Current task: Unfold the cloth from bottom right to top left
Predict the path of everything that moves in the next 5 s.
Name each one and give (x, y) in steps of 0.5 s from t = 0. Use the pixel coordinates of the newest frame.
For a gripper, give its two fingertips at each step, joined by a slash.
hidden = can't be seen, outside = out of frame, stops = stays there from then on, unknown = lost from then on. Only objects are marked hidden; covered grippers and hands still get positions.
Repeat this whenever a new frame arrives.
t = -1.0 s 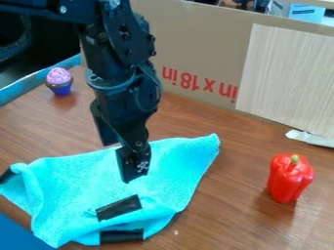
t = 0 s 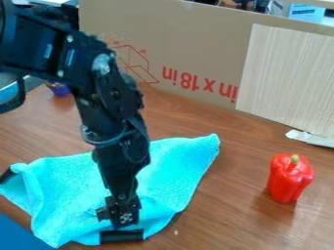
turquoise cloth with black tape: (111, 189) (111, 189) (111, 189) (111, 188) (111, 187) (110, 183) (112, 177) (115, 169) (115, 166) (114, 163) (115, 157)
black robot gripper: (122, 227)/(110, 192) (123, 220)/(114, 202) (120, 228)/(115, 216) (118, 223)/(114, 214) (116, 217)/(112, 211) (104, 171)/(100, 166) (96, 132)/(92, 128) (93, 103)/(89, 100) (100, 92)/(96, 89) (104, 85)/(100, 82) (106, 76)/(102, 73)

